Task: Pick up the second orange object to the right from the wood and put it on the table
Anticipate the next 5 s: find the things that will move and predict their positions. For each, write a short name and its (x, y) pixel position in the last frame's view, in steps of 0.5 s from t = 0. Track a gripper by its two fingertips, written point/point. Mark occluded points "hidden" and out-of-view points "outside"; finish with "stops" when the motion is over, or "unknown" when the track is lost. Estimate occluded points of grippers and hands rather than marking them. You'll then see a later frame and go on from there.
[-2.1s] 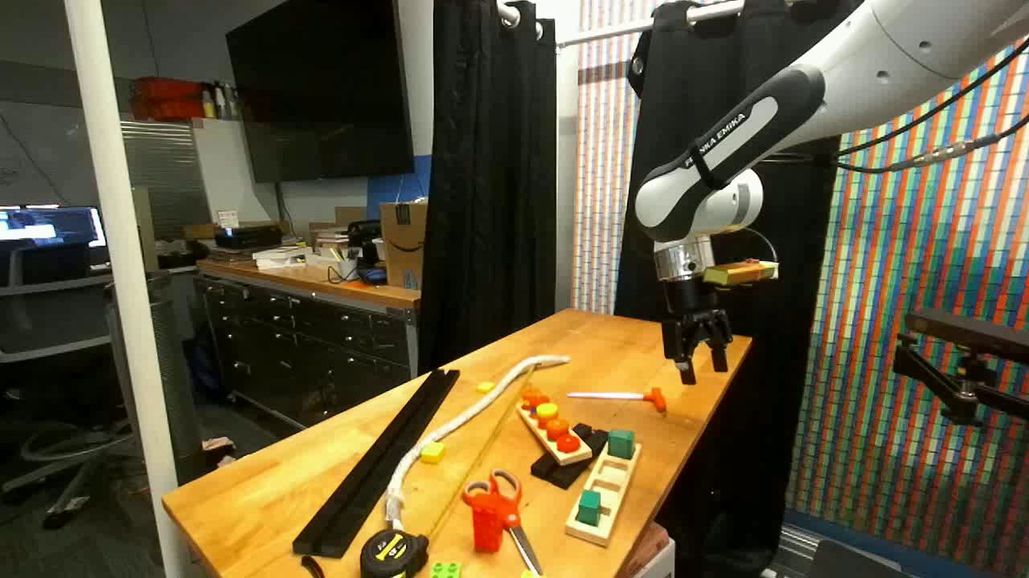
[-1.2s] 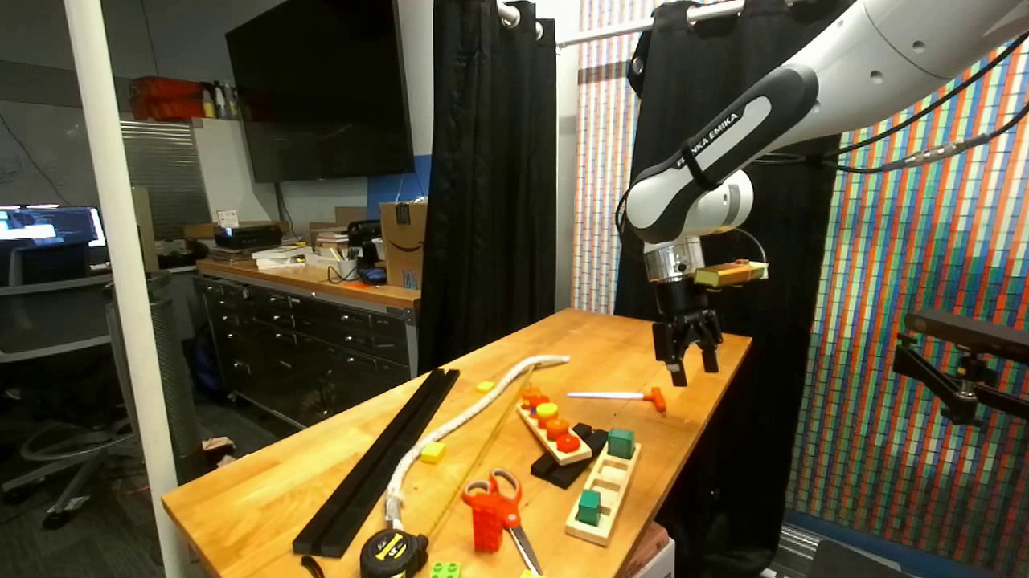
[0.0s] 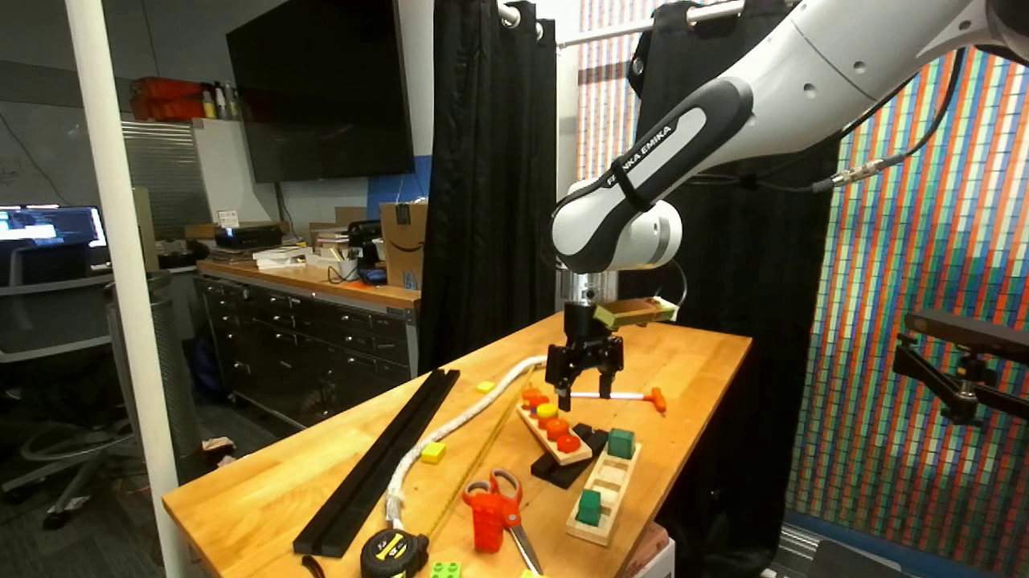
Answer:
orange round block: (556, 429) (556, 429) (556, 429) (556, 429) (556, 429) (556, 429) (556, 429) (560, 427) (563, 425) (566, 421) (569, 410)
gripper: (604, 398)/(567, 410) (585, 406)/(542, 416) (579, 407)/(533, 413) (577, 414)/(530, 419) (587, 415)/(538, 423) (588, 416)/(539, 425) (586, 419)/(538, 428) (576, 426)/(553, 431) (576, 425)/(554, 431) (578, 422)/(556, 428) (582, 410)/(560, 415)

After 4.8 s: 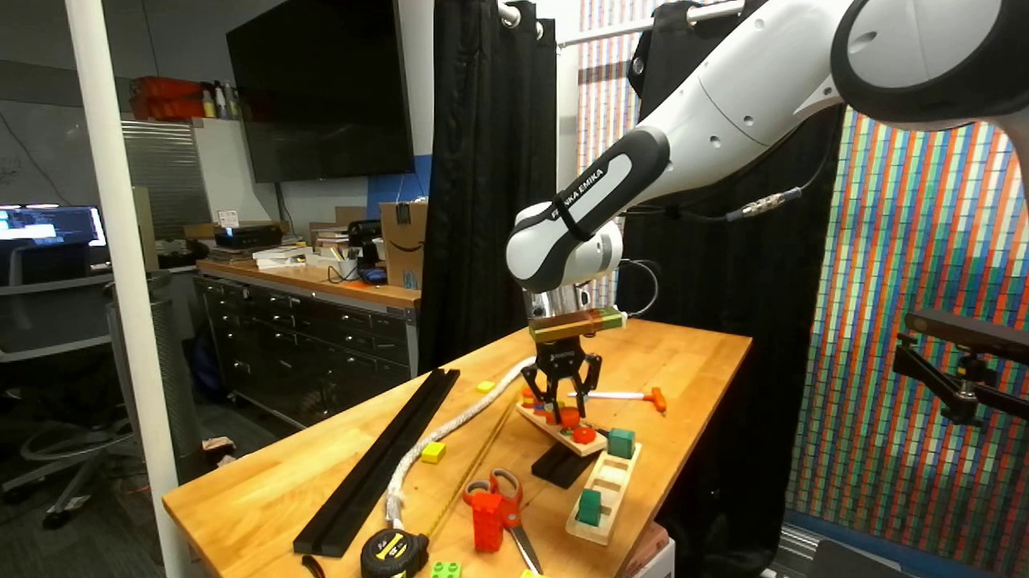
orange round block: (569, 416) (568, 402) (554, 412) (548, 425) (541, 433) (535, 437) (534, 442) stops
gripper: (582, 416)/(560, 422) (581, 401)/(559, 406) (565, 411)/(544, 417) (559, 424)/(538, 431) (551, 433)/(532, 441) (544, 436)/(526, 445) (543, 442)/(526, 451) (546, 437)/(520, 450) (549, 418)/(508, 434) (599, 396)/(550, 410) (679, 404)/(628, 422)

